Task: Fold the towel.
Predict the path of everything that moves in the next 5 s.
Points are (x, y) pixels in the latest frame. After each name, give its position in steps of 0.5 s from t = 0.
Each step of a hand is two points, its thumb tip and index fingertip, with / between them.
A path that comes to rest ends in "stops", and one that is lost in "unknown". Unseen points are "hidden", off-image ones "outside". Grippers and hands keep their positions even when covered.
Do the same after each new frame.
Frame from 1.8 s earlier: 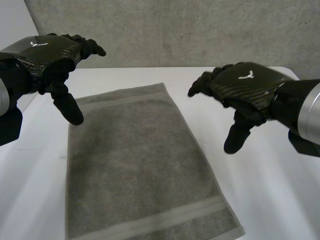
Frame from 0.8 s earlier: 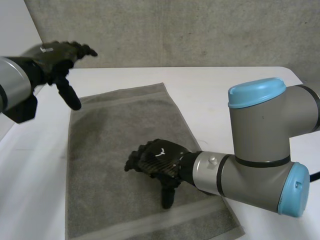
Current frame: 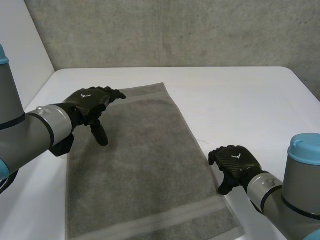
gray towel: (135, 157) (135, 157) (137, 157) (138, 160) (141, 165) (152, 107) (138, 99) (134, 120) (132, 136) (128, 144) (125, 154)
left robot hand: (105, 143)/(125, 97) (105, 146)/(125, 100) (107, 147)/(127, 101) (134, 134)/(156, 89) (171, 153)/(181, 141) (151, 54)/(156, 44) (124, 79)/(130, 69) (115, 131)/(123, 115) (112, 163)/(122, 142) (130, 184)/(141, 160) (127, 190)/(136, 159)
right robot hand: (222, 192)/(211, 164) (217, 190)/(205, 164) (213, 176)/(206, 164) (211, 166)/(199, 151) (217, 162)/(202, 146) (225, 123)/(207, 99) (227, 85)/(210, 52) (190, 120)/(173, 92) (159, 152)/(143, 134) (186, 154)/(167, 133) (199, 151)/(175, 126)

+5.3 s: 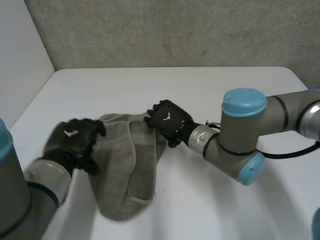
gray towel: (124, 157) (124, 157) (123, 154) (138, 155) (148, 149) (157, 150) (166, 164) (167, 171) (161, 85) (163, 118) (165, 132)
left robot hand: (97, 172)/(104, 134) (85, 166)/(93, 131) (90, 157)/(98, 124) (125, 149)/(143, 131) (120, 135)/(133, 123) (117, 136)/(127, 125) (115, 161)/(127, 143) (114, 175)/(125, 162) (92, 30)/(101, 22) (96, 121)/(103, 109) (89, 157)/(96, 143)
right robot hand: (171, 145)/(149, 125) (156, 152)/(138, 139) (155, 132)/(139, 118) (206, 145)/(190, 130) (223, 131)/(209, 115) (237, 122)/(224, 107) (244, 120)/(234, 111) (241, 140)/(233, 133) (253, 35)/(243, 23) (245, 133)/(229, 117) (249, 175)/(231, 155)

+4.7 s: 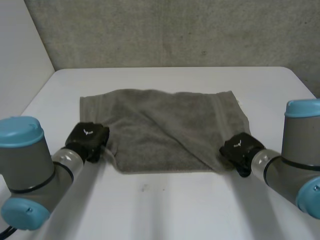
gray towel: (164, 131) (165, 132) (166, 133) (166, 132) (166, 132) (167, 132) (167, 131) (166, 134) (166, 137) stops
left robot hand: (97, 158)/(105, 144) (84, 157)/(91, 143) (73, 157)/(80, 142) (75, 159)/(82, 143) (79, 184)/(94, 157) (75, 183)/(92, 148) (67, 162)/(81, 130) (66, 167)/(81, 132) (68, 182)/(87, 142) (67, 174)/(80, 148) (64, 168)/(73, 153)
right robot hand: (242, 173)/(223, 155) (254, 177)/(237, 156) (263, 178)/(248, 156) (259, 168)/(250, 152) (270, 157)/(262, 145) (275, 159)/(266, 146) (273, 163)/(263, 149) (273, 164)/(263, 151) (273, 166)/(263, 152) (273, 168)/(262, 155) (274, 173)/(262, 159)

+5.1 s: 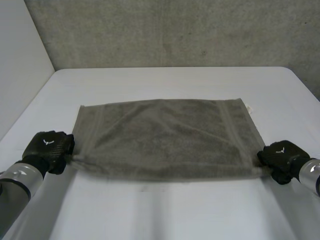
gray towel: (167, 140) (178, 157) (182, 143) (181, 138) (180, 134) (180, 134) (182, 137) (186, 141) (187, 144) (181, 145) (172, 147)
left robot hand: (62, 169)/(71, 154) (57, 181)/(69, 166) (83, 137)/(92, 127) (88, 129)/(101, 106) (90, 133)/(105, 99) (85, 153)/(102, 116) (84, 158)/(102, 119) (84, 158)/(102, 118) (88, 153)/(108, 112) (101, 150)/(117, 109) (114, 151)/(125, 110)
right robot hand: (274, 175)/(262, 161) (303, 178)/(286, 164) (273, 132)/(261, 119) (266, 126)/(253, 105) (265, 133)/(251, 105) (274, 159)/(257, 126) (234, 159)/(217, 132) (183, 153)/(167, 133) (159, 146)/(136, 122) (164, 141)/(143, 117) (167, 137)/(151, 119)

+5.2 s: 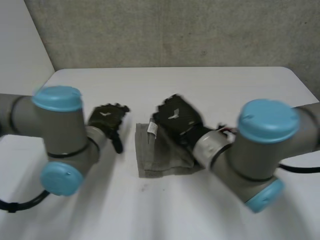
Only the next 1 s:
left robot hand: (119, 151)/(129, 110) (106, 150)/(111, 109) (150, 154)/(154, 116)
right robot hand: (167, 135)/(154, 119) (153, 167)/(135, 144) (187, 145)/(174, 106)

